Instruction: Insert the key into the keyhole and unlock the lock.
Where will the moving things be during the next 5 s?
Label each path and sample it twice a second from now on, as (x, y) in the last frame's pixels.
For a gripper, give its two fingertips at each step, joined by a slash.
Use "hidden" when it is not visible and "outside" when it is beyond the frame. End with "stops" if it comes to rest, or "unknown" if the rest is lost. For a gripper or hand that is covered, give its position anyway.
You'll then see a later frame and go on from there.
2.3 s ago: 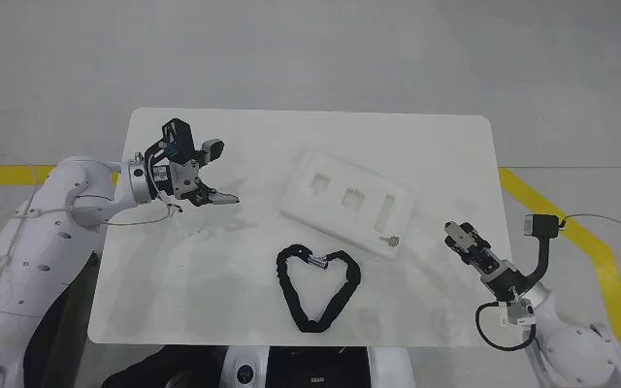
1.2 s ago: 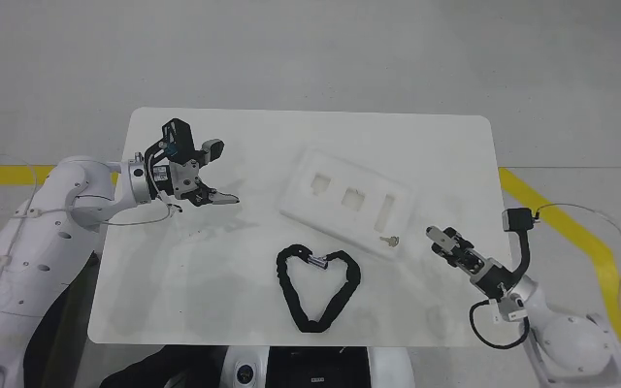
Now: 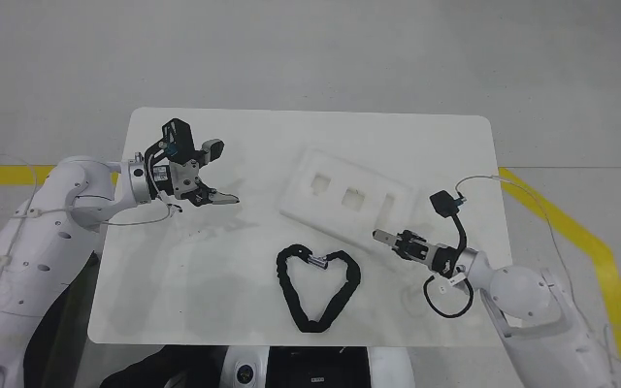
small metal key set: (390, 241) (390, 241) (390, 241) (388, 241) (394, 239) (404, 236) (414, 233) (404, 238) (390, 238) (387, 239) (387, 243)
white foam block with cutouts: (348, 203) (348, 203) (348, 203) (347, 202) (350, 200) (358, 199) (365, 198) (358, 202) (351, 205) stops
robot's right gripper: (373, 233)/(396, 239) (373, 233)/(391, 238) (378, 236)/(391, 239) (384, 240)/(389, 241) (390, 238)/(391, 238) (406, 236)/(406, 236) (416, 230)/(417, 230) (407, 240)/(408, 241) (395, 236)/(395, 236) (383, 243)/(383, 243) (393, 244)/(393, 244)

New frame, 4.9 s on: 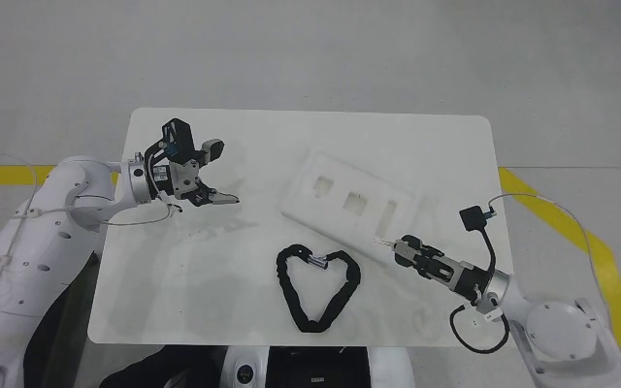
robot's left gripper: (223, 146)/(238, 204) (238, 160)/(248, 222) (285, 207)/(278, 271) (305, 231)/(286, 291) (307, 230)/(288, 291) (316, 252)/(289, 310) (321, 243)/(295, 299) (320, 243)/(300, 291) (319, 245)/(307, 277) (317, 248)/(311, 267) (317, 251)/(316, 256)

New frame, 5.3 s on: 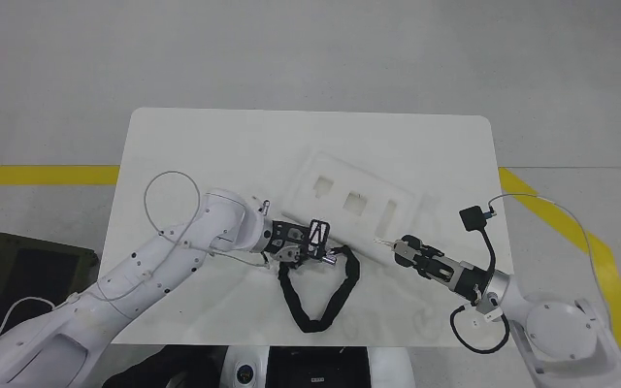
small metal key set: (387, 243) (373, 249) (359, 255) (345, 261) (332, 266) (331, 268) (349, 261) (354, 259) stops
robot's left gripper: (322, 254)/(321, 259) (313, 253)/(313, 259) (308, 252)/(307, 258) (314, 257)/(313, 263) (317, 259)/(316, 265) (323, 261)/(322, 266) (306, 255)/(306, 260) (305, 246)/(304, 262) (309, 236)/(308, 266) (313, 239)/(312, 262) (317, 245)/(317, 247)
robot's right gripper: (393, 244)/(393, 244) (388, 249)/(388, 249) (365, 271)/(365, 271) (350, 261)/(350, 261) (336, 263)/(336, 263) (331, 264)/(332, 264) (356, 250)/(356, 250) (359, 251)/(359, 251) stops

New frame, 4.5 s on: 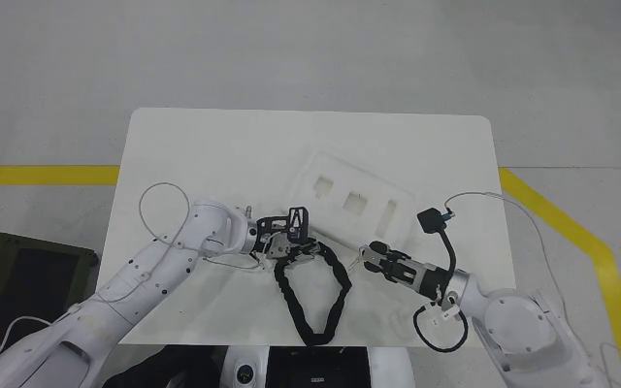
small metal key set: (356, 260) (356, 260) (351, 253) (356, 243) (357, 242) (352, 241) (339, 243) (333, 245) stops
robot's left gripper: (313, 239)/(312, 262) (317, 245)/(317, 247) (321, 250)/(321, 252) (319, 248)/(319, 250) (322, 242)/(322, 245) (317, 252)/(318, 255) (322, 244)/(323, 247) stops
robot's right gripper: (361, 251)/(361, 251) (361, 251)/(362, 251) (356, 244)/(356, 244) (363, 234)/(363, 234) (366, 229)/(366, 229) (358, 236)/(359, 236) (344, 238)/(344, 238) (333, 242)/(333, 242) stops

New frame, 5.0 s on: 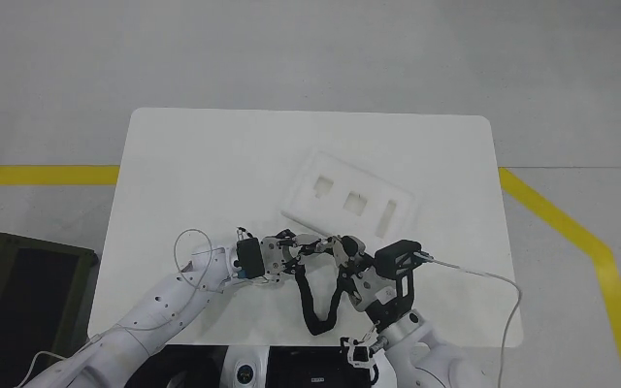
robot's right gripper: (333, 240)/(334, 240) (333, 239)/(334, 239) (332, 240)/(333, 240) (330, 243)/(330, 242) (328, 244)/(328, 244) (308, 253)/(346, 238) (336, 234)/(350, 229) (360, 232)/(360, 232) (348, 236)/(349, 236) (343, 228)/(343, 227) (342, 226)/(342, 225)

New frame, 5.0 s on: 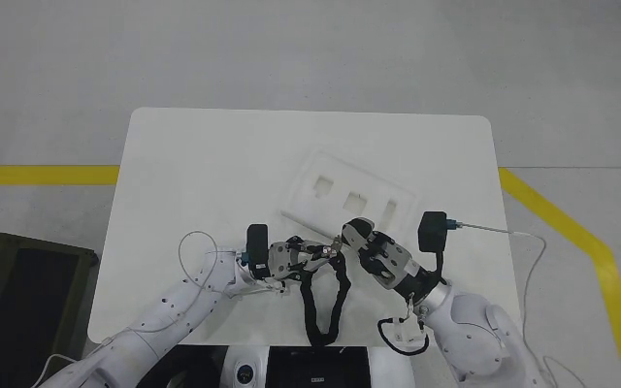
small metal key set: (337, 244) (338, 245) (337, 245) (337, 247) (335, 255) (336, 256) (335, 260) (333, 261) (333, 262) (333, 265) (333, 270)
black sleeved chain lock: (324, 291) (324, 292) (324, 292) (321, 292) (318, 295) (318, 296) (317, 299) stops
robot's left gripper: (330, 252)/(331, 254) (331, 253)/(331, 255) (331, 253)/(331, 256) (328, 253)/(328, 255) (322, 259)/(322, 262) (323, 260)/(323, 263) (322, 265)/(322, 268) stops
robot's right gripper: (342, 226)/(342, 225) (338, 225)/(338, 224) (338, 226)/(338, 226) (345, 243)/(368, 216) (350, 267)/(386, 219) (347, 280)/(377, 210) (336, 278)/(354, 222) (338, 297)/(356, 223) (328, 284)/(335, 240) (331, 269)/(334, 252) (335, 261)/(335, 260)

